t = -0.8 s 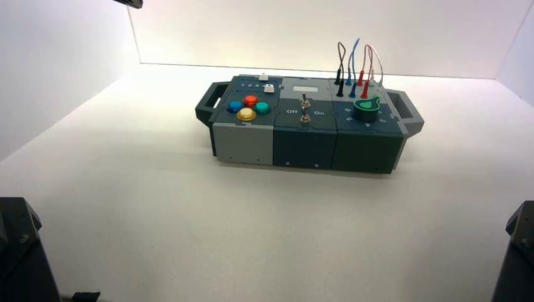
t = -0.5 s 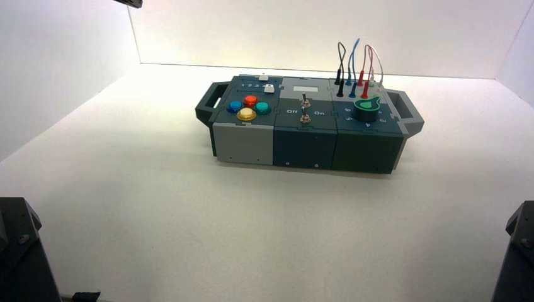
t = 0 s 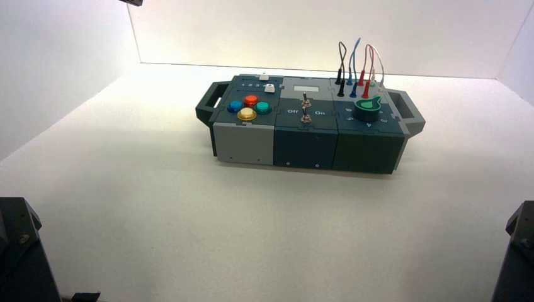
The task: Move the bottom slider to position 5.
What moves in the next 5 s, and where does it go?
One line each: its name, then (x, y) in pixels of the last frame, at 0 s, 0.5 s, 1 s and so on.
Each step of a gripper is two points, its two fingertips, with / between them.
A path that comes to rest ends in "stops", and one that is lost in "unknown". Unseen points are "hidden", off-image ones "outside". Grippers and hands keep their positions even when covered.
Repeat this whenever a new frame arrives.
robot's left gripper: outside (150, 4)/(150, 4) (189, 20)/(189, 20) (208, 37)/(208, 37) (217, 53)/(217, 53) (221, 54)/(221, 54) (232, 61)/(232, 61) (238, 73)/(238, 73) (246, 76)/(246, 76) (262, 84)/(262, 84) (265, 81)/(265, 81)
robot's right gripper: outside outside (424, 10)/(424, 10) (410, 18)/(410, 18) (411, 14)/(411, 14) stops

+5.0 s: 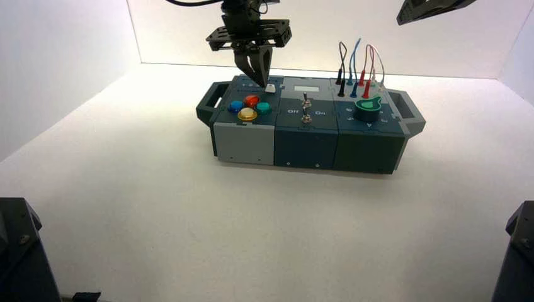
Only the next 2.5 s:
robot's left gripper: (265, 81)/(265, 81) (264, 83)/(265, 83) (266, 71)/(267, 71) (265, 56)/(265, 56) (252, 55)/(252, 55) (252, 50)/(252, 50)

